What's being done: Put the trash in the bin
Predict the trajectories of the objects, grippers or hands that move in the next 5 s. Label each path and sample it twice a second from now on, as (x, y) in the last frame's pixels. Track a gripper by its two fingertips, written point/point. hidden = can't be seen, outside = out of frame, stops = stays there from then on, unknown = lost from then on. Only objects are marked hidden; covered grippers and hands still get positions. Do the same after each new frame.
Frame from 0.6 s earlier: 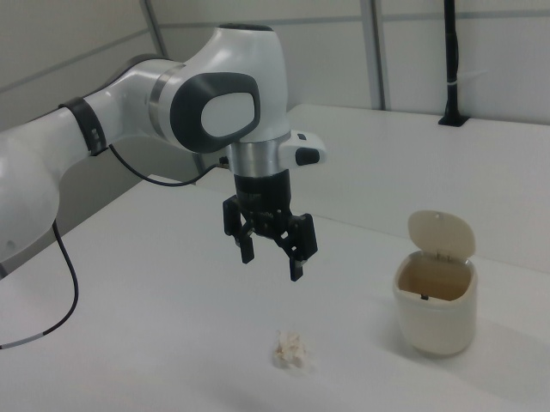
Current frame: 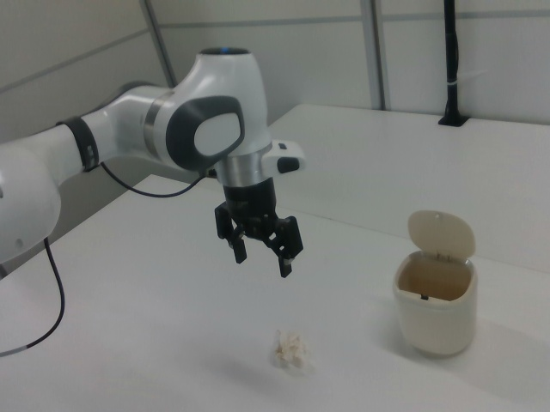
crumpled white paper: (291, 350) (290, 350) (289, 349) (293, 340) (304, 321) (323, 299) (376, 263) (405, 265) hidden hidden hidden
gripper: (286, 274)/(246, 262) (296, 305)/(262, 296) (301, 334)/(267, 326) (302, 352)/(269, 346) (294, 351)/(279, 348) (321, 291)/(313, 288) (375, 262)/(366, 257) (408, 262)/(401, 254) (422, 270)/(408, 255) (407, 272)/(380, 245) (317, 264)/(280, 246)

